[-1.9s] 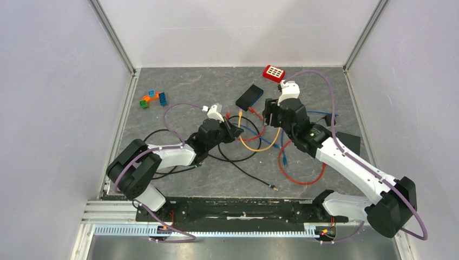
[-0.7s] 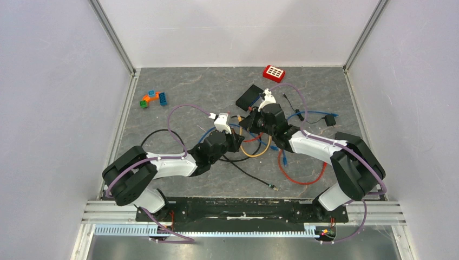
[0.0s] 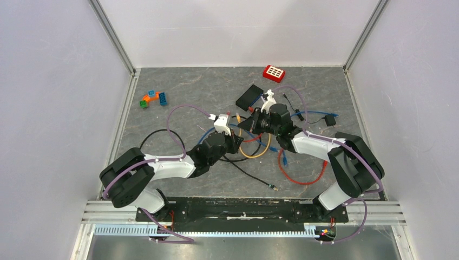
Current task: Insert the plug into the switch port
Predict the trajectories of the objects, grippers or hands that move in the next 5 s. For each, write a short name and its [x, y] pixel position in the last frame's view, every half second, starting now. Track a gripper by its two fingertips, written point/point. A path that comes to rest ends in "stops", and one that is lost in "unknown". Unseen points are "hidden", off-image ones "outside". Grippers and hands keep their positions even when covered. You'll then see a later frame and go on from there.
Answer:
yellow network cable: [255, 139] [261, 138] [263, 138] [263, 138] [263, 138] [263, 138] [263, 138] [263, 138] [263, 137] [265, 129] [273, 115]
robot's left gripper: [242, 137]/[242, 137] [223, 117]/[232, 118] [224, 122]/[231, 123] [237, 133]/[241, 133] [243, 137]/[245, 137] [244, 137]/[244, 137] [244, 137]/[244, 137] [243, 138]/[243, 137] [243, 137]/[243, 137] [241, 128]/[245, 126] [226, 103]/[233, 100]
robot's right gripper: [239, 125]/[240, 125] [250, 133]/[250, 133] [251, 144]/[251, 144] [251, 144]/[251, 144] [251, 144]/[251, 144] [248, 143]/[252, 136] [246, 144]/[248, 137] [246, 141]/[246, 140] [245, 140]/[245, 140] [256, 124]/[256, 124] [288, 72]/[288, 72]

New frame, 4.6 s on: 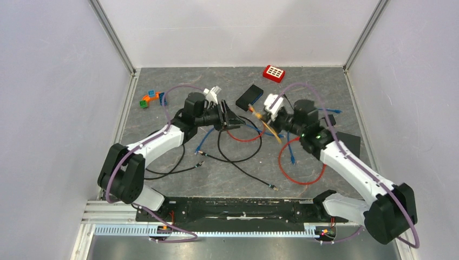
yellow network cable: [266, 123] [275, 112] [284, 103] [283, 103] [280, 102] [277, 102] [275, 102] [273, 103] [271, 104] [270, 107] [268, 109]
small black network switch: [250, 97] [250, 97] [250, 97] [248, 98] [245, 98] [243, 98] [242, 98] [240, 100] [238, 102] stops
short red network cable: [246, 126] [246, 126] [246, 126] [246, 126] [246, 126] [246, 127] [247, 127] [243, 128] [240, 130] [238, 132] [237, 133]
robot's left gripper: [240, 125]/[244, 122] [225, 101]/[232, 99] [228, 98]/[234, 95] [236, 97]/[241, 94] [238, 101]/[241, 99] [235, 102]/[238, 100] [234, 103]/[237, 101] [232, 103]/[236, 101] [231, 103]/[234, 101] stops
robot's right gripper: [261, 117]/[261, 117] [287, 76]/[287, 76] [270, 107]/[270, 107] [262, 105]/[262, 105] [258, 105]/[258, 105] [255, 105]/[255, 105] [253, 105]/[253, 105] [252, 107]/[252, 107] [249, 110]/[249, 110] stops

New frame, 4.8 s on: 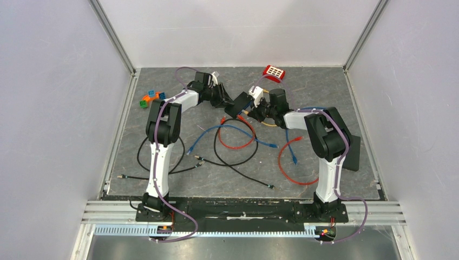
small black network switch: [239, 104] [238, 105] [238, 105] [238, 105] [238, 105] [237, 105] [236, 103] [235, 101] [233, 101] stops
robot's left gripper: [230, 106]/[234, 104] [230, 106]/[234, 104] [230, 107]/[234, 105] [230, 107]/[234, 106] [229, 108]/[233, 106] [229, 109]/[233, 107] [229, 106]/[232, 105] [229, 104]/[232, 103] [227, 104]/[230, 104] [226, 104]/[229, 104] [223, 100]/[227, 100]
robot's right gripper: [249, 113]/[249, 113] [250, 114]/[250, 114] [247, 115]/[247, 115] [247, 116]/[247, 116] [247, 116]/[247, 116] [247, 115]/[247, 115] [244, 112]/[244, 112] [243, 111]/[243, 111] [241, 108]/[241, 108] [240, 108]/[240, 108] [238, 106]/[238, 105]

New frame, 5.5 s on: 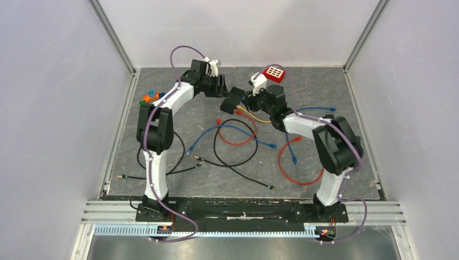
blue network cable: [231, 136] [231, 136] [231, 136] [231, 136] [231, 136] [231, 136] [234, 135] [239, 131] [241, 132] [245, 132] [278, 113]
robot's left gripper: [221, 96]/[229, 96] [202, 110]/[212, 110] [196, 135]/[206, 135] [196, 133]/[205, 134] [195, 134]/[204, 134] [197, 134]/[206, 135] [198, 135]/[207, 136] [213, 138]/[221, 141] [234, 129]/[242, 134] [237, 125]/[237, 125] [237, 127]/[237, 127]
robot's right gripper: [243, 100]/[250, 95] [280, 115]/[289, 118] [277, 124]/[286, 124] [264, 142]/[268, 135] [253, 145]/[255, 139] [254, 141]/[255, 138] [257, 135]/[257, 135] [262, 132]/[262, 132] [261, 136]/[261, 136] [268, 138]/[268, 138] [296, 119]/[296, 119]

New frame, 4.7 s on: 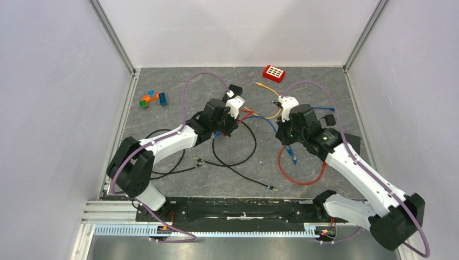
blue network cable: [257, 131] [294, 100] [279, 120] [264, 140] stops
robot's left gripper: [237, 125]/[237, 125] [237, 127]/[237, 127] [225, 121]/[233, 125] [200, 124]/[208, 124] [193, 125]/[202, 123] [193, 137]/[201, 134] [188, 138]/[196, 135] [188, 139]/[196, 136] [188, 139]/[196, 136] [188, 139]/[196, 137] [185, 143]/[192, 138]
robot's right gripper: [277, 134]/[277, 134] [304, 110]/[304, 110] [281, 106]/[281, 106] [279, 147]/[280, 147] [265, 140]/[271, 134] [238, 130]/[238, 123] [226, 127]/[225, 121] [225, 131]/[224, 126] stops

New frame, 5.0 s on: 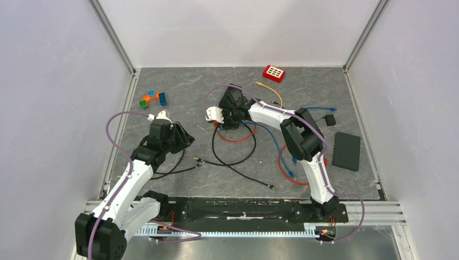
blue network cable: [265, 141] [268, 143] [271, 146] [276, 148] stops
robot's left gripper: [185, 143]/[193, 139] [184, 143]/[191, 139] [185, 146]/[192, 141] [193, 139]/[201, 134] [205, 133]/[213, 129] [212, 130]/[219, 128] [203, 134]/[211, 130] [200, 137]/[208, 134] [201, 139]/[209, 135] [203, 137]/[211, 134] [205, 133]/[213, 130]
robot's right gripper: [226, 130]/[226, 127] [232, 135]/[232, 133] [231, 135]/[231, 133] [235, 136]/[235, 136] [237, 135]/[237, 135] [236, 134]/[236, 131] [238, 139]/[238, 135] [233, 134]/[233, 132] [232, 131]/[232, 131] [238, 128]/[238, 128] [236, 131]/[236, 131]

